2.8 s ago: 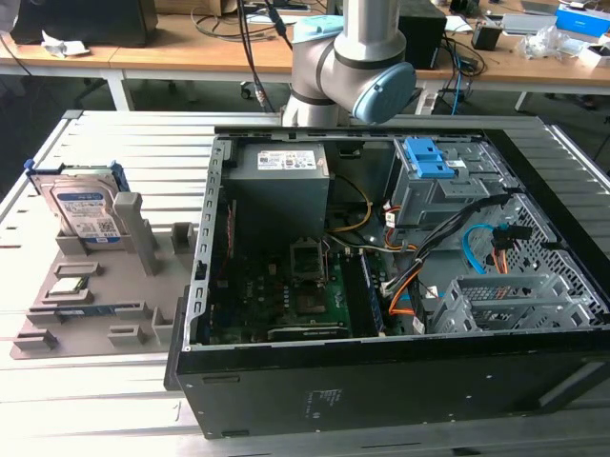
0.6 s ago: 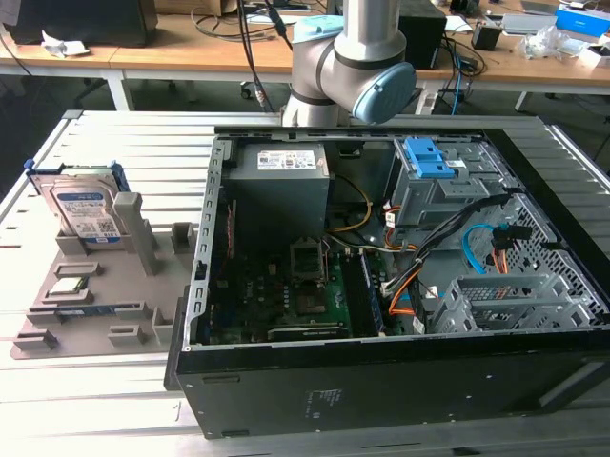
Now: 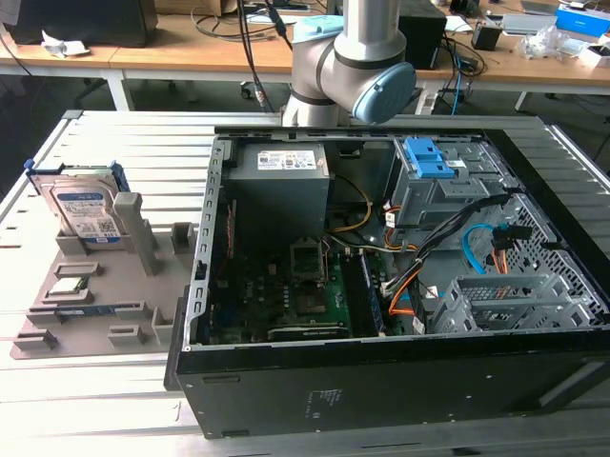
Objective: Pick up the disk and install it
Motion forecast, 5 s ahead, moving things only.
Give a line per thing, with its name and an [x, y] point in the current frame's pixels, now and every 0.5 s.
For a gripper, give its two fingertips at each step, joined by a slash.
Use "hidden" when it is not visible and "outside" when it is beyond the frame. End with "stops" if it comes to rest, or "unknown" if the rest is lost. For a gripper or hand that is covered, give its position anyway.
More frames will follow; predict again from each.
gripper: outside outside outside outside outside outside outside outside [2, 120]/outside [8, 113]/outside [9, 113]/outside

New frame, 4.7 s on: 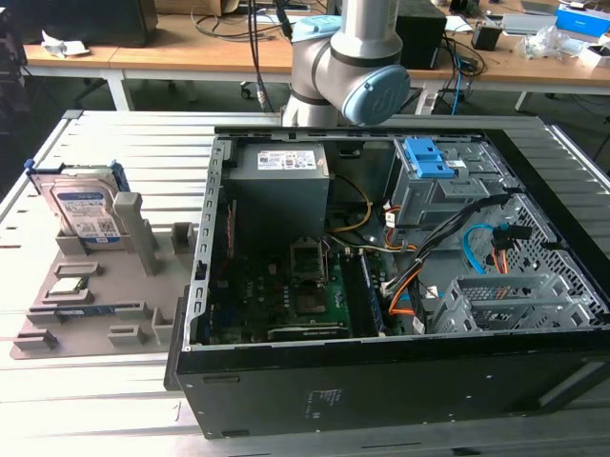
gripper: [9, 112]/outside [9, 113]/outside [10, 113]/outside [12, 117]/outside [12, 121]/outside [14, 123]/outside [22, 124]/[1, 145] [31, 124]/[10, 145] [35, 124]/[15, 145] [37, 126]/[17, 147] [38, 128]/[18, 149]

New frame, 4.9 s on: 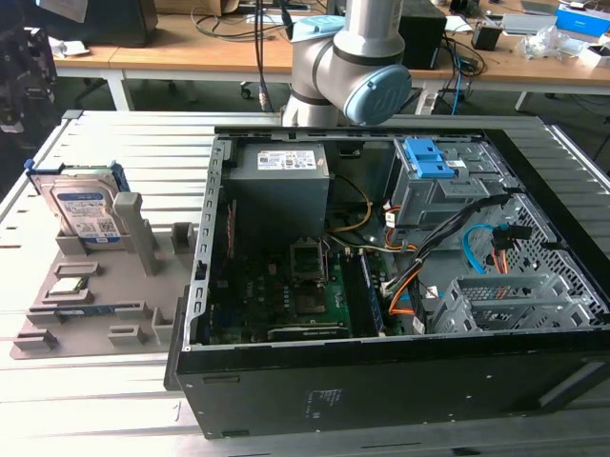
gripper: [38, 128]/[18, 149] [39, 130]/[19, 151] [40, 131]/[20, 152] [42, 134]/[23, 155] [43, 137]/[23, 158] [43, 143]/[23, 165] [47, 154]/[29, 175] [51, 161]/[34, 183] [55, 170]/[40, 191] [60, 177]/[45, 198] [64, 179]/[50, 201]

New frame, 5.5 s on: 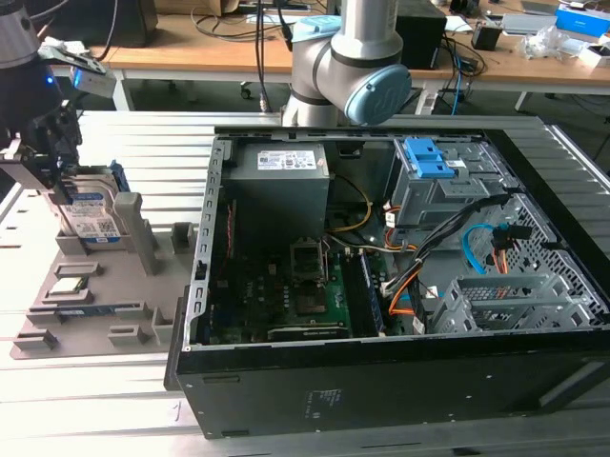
hard disk drive in blue caddy: [86, 207] [86, 207] [86, 207] [86, 207] [86, 206] [86, 206] [86, 206] [86, 205] [85, 203] [84, 199] [82, 194]
gripper: [66, 184]/[53, 206] [68, 185]/[55, 207] [70, 186]/[57, 208] [72, 187]/[59, 208] [71, 189]/[61, 207] [70, 192]/[62, 205] [70, 192]/[62, 205] [70, 192]/[62, 205] [69, 190]/[61, 203] [67, 186]/[59, 199] [63, 179]/[55, 192]

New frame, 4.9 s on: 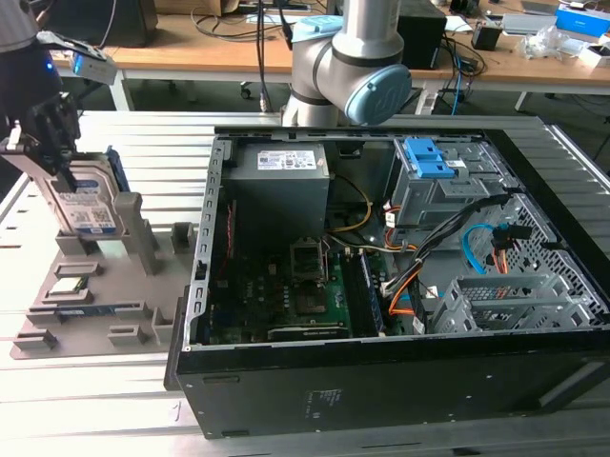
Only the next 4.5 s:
hard disk drive in blue caddy: [82, 195] [80, 190] [77, 185] [75, 177] [72, 169] [70, 162] [68, 155] [64, 145] [60, 135] [57, 127]
gripper: [64, 181]/[56, 193] [60, 174]/[52, 187] [58, 169]/[49, 181] [53, 160]/[44, 172] [48, 151]/[39, 163] [44, 142]/[34, 154] [39, 132]/[29, 144] [34, 124]/[24, 136] [28, 112]/[17, 123] [23, 102]/[12, 114]

